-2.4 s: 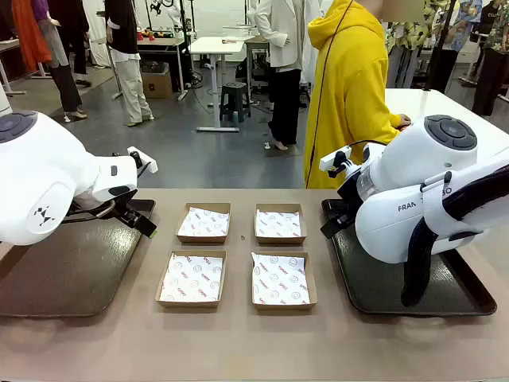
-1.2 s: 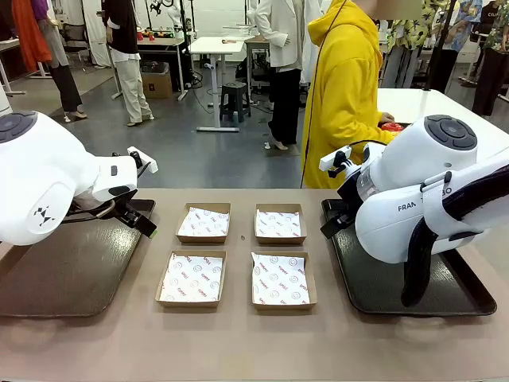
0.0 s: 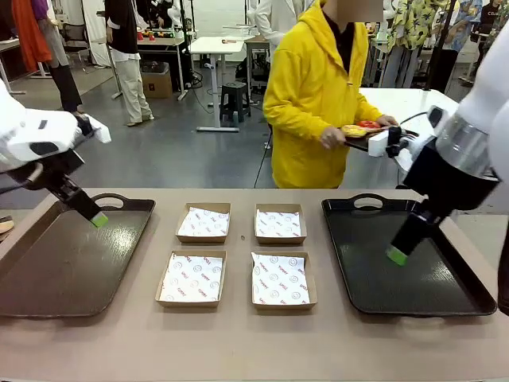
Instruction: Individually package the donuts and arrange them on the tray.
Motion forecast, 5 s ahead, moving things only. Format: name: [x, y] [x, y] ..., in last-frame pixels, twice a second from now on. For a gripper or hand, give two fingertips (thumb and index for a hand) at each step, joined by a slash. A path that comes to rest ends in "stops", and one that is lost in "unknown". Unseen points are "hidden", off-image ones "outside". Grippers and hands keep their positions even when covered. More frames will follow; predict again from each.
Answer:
small black serving tray: [369, 138] [331, 140] [293, 142] [269, 151] [251, 153] [237, 155] [234, 162] [235, 161] [244, 156] [253, 151] [255, 150]
yellow frosted donut: [353, 131] [315, 132] [278, 132] [256, 139] [237, 140] [220, 142] [215, 148] [216, 147] [225, 143] [234, 139] [237, 138]
red glazed donut: [368, 127] [335, 130] [302, 133] [285, 142] [270, 142] [254, 142] [250, 147] [251, 146] [259, 143] [267, 139] [269, 138]
chocolate sprinkle donut: [375, 138] [327, 140] [279, 143] [250, 151] [230, 154] [216, 158] [212, 167] [212, 166] [222, 160] [232, 155] [235, 153]
purple drizzled donut: hidden hidden [291, 144] [283, 153] [268, 155] [256, 158] [253, 164] [253, 163] [261, 158] [270, 154] [272, 151]
hand on the left: [344, 141]/[336, 147] [299, 139]/[291, 144] [253, 136]/[246, 141] [225, 142]/[219, 145] [202, 142]/[195, 145] [182, 146]/[175, 150] [179, 154]/[171, 159] [182, 152]/[173, 157] [192, 149]/[183, 153] [201, 146]/[193, 150] [205, 146]/[196, 149]
hand on the right: [389, 125]/[396, 125] [360, 133]/[368, 134] [331, 140]/[339, 142] [317, 153]/[326, 156] [306, 153]/[315, 157] [294, 154]/[303, 156] [290, 157]/[300, 159] [291, 157]/[300, 159] [297, 153]/[306, 155] [303, 150]/[312, 151] [305, 150]/[313, 150]
robot's left gripper: [104, 225]/[81, 205] [104, 228]/[81, 208] [111, 222]/[93, 210] [28, 169]/[50, 194] [13, 163]/[36, 205] [8, 160]/[23, 201] [10, 162]/[23, 203] [10, 162]/[23, 203] [10, 162]/[23, 203] [38, 142]/[42, 179] [133, 142]/[110, 162]
robot's right gripper: [419, 229]/[391, 255] [421, 229]/[393, 255] [413, 222]/[389, 228] [458, 204]/[477, 168] [469, 247]/[491, 209] [483, 246]/[501, 211] stops

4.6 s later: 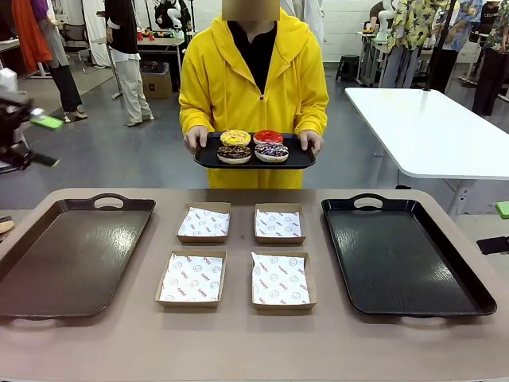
paper-lined cardboard box: [204, 223] [204, 223] [204, 223] [204, 223] [204, 223] [204, 223] [204, 223] [204, 223] [203, 221] [203, 214] [199, 196]
hand on the left: [203, 146]/[195, 149] [205, 146]/[197, 149] [205, 146]/[198, 149] [207, 146]/[199, 149] [208, 146]/[199, 149] [210, 146]/[201, 148] [212, 146]/[204, 148] [213, 146]/[205, 148] [212, 145]/[203, 148] [212, 144]/[203, 146] [217, 134]/[208, 140]
robot's left gripper: [56, 132]/[54, 167] [147, 153]/[121, 169] [181, 196]/[151, 200] [194, 206]/[163, 205] [193, 207]/[162, 206] [192, 210]/[162, 209] [199, 216]/[168, 217] [189, 220]/[184, 221] [189, 222]/[181, 222] [185, 221]/[184, 221] [177, 188]/[176, 188]

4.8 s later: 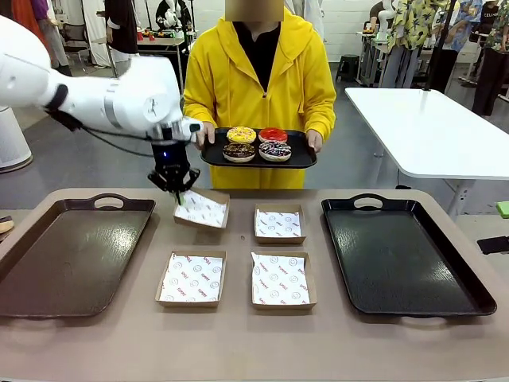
paper-lined cardboard box: [202, 209] [195, 176] [194, 170] [194, 170] [194, 171] [194, 172] [194, 173] [191, 172] [166, 176] [126, 184] [118, 185]
small black serving tray: [258, 148] [260, 148] [262, 149] [263, 150] [267, 150] [270, 150] [271, 153] [262, 157] [255, 158] [252, 158] [256, 154]
yellow frosted donut: [241, 135] [243, 135] [244, 134] [242, 120] [217, 149] [201, 170] [199, 174] [196, 174] [171, 179] [133, 188] [124, 190]
red glazed donut: [273, 136] [274, 136] [275, 137] [276, 137] [279, 138] [283, 138] [283, 142] [273, 145] [267, 146] [264, 146] [267, 142]
chocolate sprinkle donut: [239, 153] [240, 153] [242, 154] [242, 154] [245, 155] [249, 155] [250, 158] [242, 161] [236, 161] [233, 161] [236, 157]
purple drizzled donut: [275, 151] [276, 152] [278, 152] [278, 153] [281, 153] [284, 153] [285, 156] [278, 159] [271, 159] stops
hand on the left: [212, 142]/[202, 146] [225, 121]/[218, 132] [245, 125]/[239, 133] [254, 118]/[248, 123] [234, 145]/[225, 151] [221, 160]/[209, 167] [216, 149]/[206, 158] [208, 149]/[200, 154] [202, 154]/[195, 156] [199, 154]/[192, 158] [203, 148]/[197, 152]
hand on the right: [311, 146]/[317, 150] [312, 147]/[319, 150] [314, 148]/[320, 150] [315, 148]/[321, 150] [318, 148]/[324, 150] [321, 147]/[327, 150] [321, 150]/[328, 153] [313, 153]/[319, 155] [306, 153]/[312, 155] [303, 151]/[309, 154] [307, 149]/[313, 152]
robot's left gripper: [181, 208]/[181, 208] [171, 167]/[171, 167] [171, 165]/[171, 165] [171, 165]/[171, 165] [171, 165]/[171, 165] [171, 165]/[171, 165] [171, 165]/[171, 165] [171, 165]/[171, 165] [145, 164]/[145, 164] [103, 175]/[103, 175] [89, 177]/[89, 177]
robot's right gripper: [483, 247]/[499, 212] [483, 247]/[499, 212] [483, 247]/[499, 212] [483, 247]/[499, 212] [483, 247]/[499, 212] [483, 247]/[499, 212] [483, 247]/[499, 212] [482, 247]/[498, 211] [418, 193]/[403, 162] [354, 188]/[324, 173] [348, 191]/[317, 179]

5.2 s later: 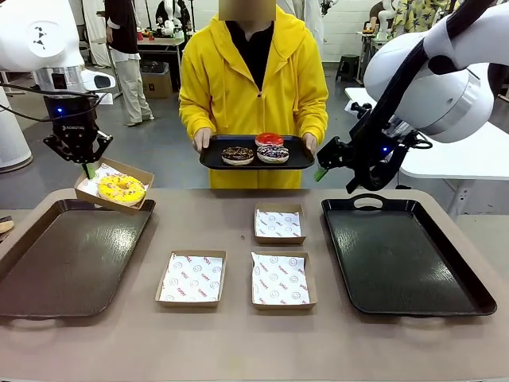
paper-lined cardboard box: [115, 185] [115, 185] [106, 189] [98, 200] [98, 202] [99, 205] [100, 208] [100, 213] [103, 218] [109, 216] [110, 222]
yellow frosted donut: [121, 190] [121, 190] [112, 194] [105, 205] [104, 208] [105, 210] [107, 213] [107, 218] [109, 222] [115, 219] [115, 224]
robot's left gripper: [90, 178]/[89, 177] [90, 178]/[90, 178] [83, 181]/[82, 181] [78, 192]/[77, 192] [78, 193]/[78, 193] [80, 196]/[79, 196] [78, 201]/[78, 201] [77, 207]/[76, 207] [81, 210]/[80, 210] [90, 209]/[85, 209] [97, 208]/[81, 208]
robot's right gripper: [347, 191]/[316, 179] [346, 192]/[316, 180] [334, 204]/[302, 197] [321, 208]/[289, 202] [320, 208]/[288, 201] [322, 210]/[289, 207] [317, 221]/[285, 218] [316, 223]/[285, 222] [315, 222]/[284, 221] [303, 225]/[294, 224] [299, 224]/[298, 224]

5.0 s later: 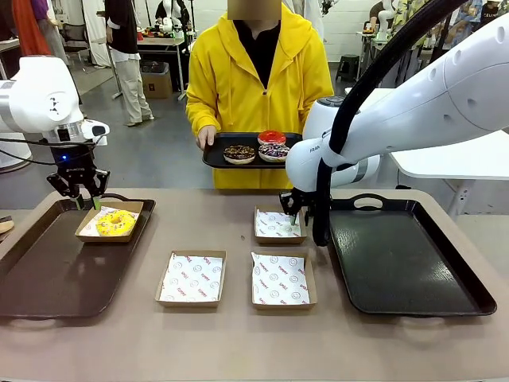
paper-lined cardboard box: [280, 224] [278, 226] [277, 225] [286, 185] [286, 166] [281, 162] stops
small black serving tray: [258, 150] [259, 151] [258, 151] [257, 151] [256, 150] [256, 150] [256, 149] [258, 151] [255, 152] [251, 153] [247, 154]
red glazed donut: [271, 138] [272, 139] [272, 140] [271, 139] [270, 138] [269, 138] [261, 116] [272, 142] [276, 154] [276, 158] [277, 162]
chocolate sprinkle donut: [239, 155] [239, 155] [239, 156] [237, 155] [237, 154] [236, 153] [237, 153] [238, 155] [235, 156] [231, 156] [228, 157]
purple drizzled donut: [274, 153] [274, 154] [274, 154] [272, 153] [272, 151] [271, 150] [271, 150] hidden hidden hidden [262, 154]
hand on the left: [211, 144]/[203, 149] [212, 145]/[203, 150] [211, 145]/[202, 150] [222, 127]/[212, 137] [259, 129]/[252, 137] [282, 135]/[278, 141] [276, 110]/[272, 118] [286, 137]/[278, 144] [261, 146]/[252, 152] [225, 147]/[218, 152] [196, 149]/[190, 153]
robot's left gripper: [97, 208]/[81, 208] [104, 207]/[75, 208] [107, 204]/[73, 206] [102, 172]/[73, 189] [51, 158]/[34, 190] [31, 170]/[23, 207] [27, 173]/[21, 210] stops
robot's right gripper: [299, 224]/[298, 224] [299, 224]/[298, 223] [298, 221]/[298, 221] [309, 178]/[309, 178] [314, 161]/[314, 161] [307, 158]/[307, 158] stops

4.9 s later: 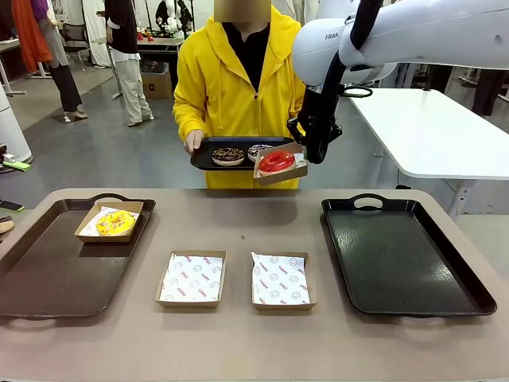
paper-lined cardboard box: [281, 164] [282, 163] [339, 171] [374, 178] [376, 183] [378, 189] [379, 191] [378, 194] [372, 203] [363, 209] [360, 212]
small black serving tray: [247, 154] [246, 157] [252, 154] [257, 152] stops
red glazed donut: [277, 162] [278, 162] [332, 171] [366, 179] [368, 185] [370, 190] [371, 193] [370, 195] [364, 205] [356, 210] [354, 213]
chocolate sprinkle donut: [228, 157] [227, 160] [233, 156] [237, 155] stops
purple drizzled donut: [262, 154] [262, 156] [268, 153] [273, 152] [275, 152] stops
hand on the left: [196, 148]/[190, 152] [195, 151]/[188, 155] [200, 148]/[193, 152] [204, 146]/[197, 150] stops
robot's left gripper: [28, 173]/[22, 210] [30, 174]/[23, 211] [57, 168]/[34, 198] [115, 180]/[79, 195] [157, 212]/[119, 219] [173, 230]/[136, 234] [172, 230]/[136, 234] [172, 231]/[136, 234] [180, 261]/[140, 256] [179, 270]/[139, 265] [177, 274]/[137, 270]
robot's right gripper: [307, 158]/[307, 158] [308, 157]/[308, 157] [363, 156]/[362, 156] [407, 171]/[407, 171] [407, 181]/[407, 181] [401, 185]/[401, 185] [402, 184]/[402, 184] [402, 184]/[402, 184] [395, 195]/[395, 195] [386, 201]/[385, 201] [382, 205]/[382, 205]

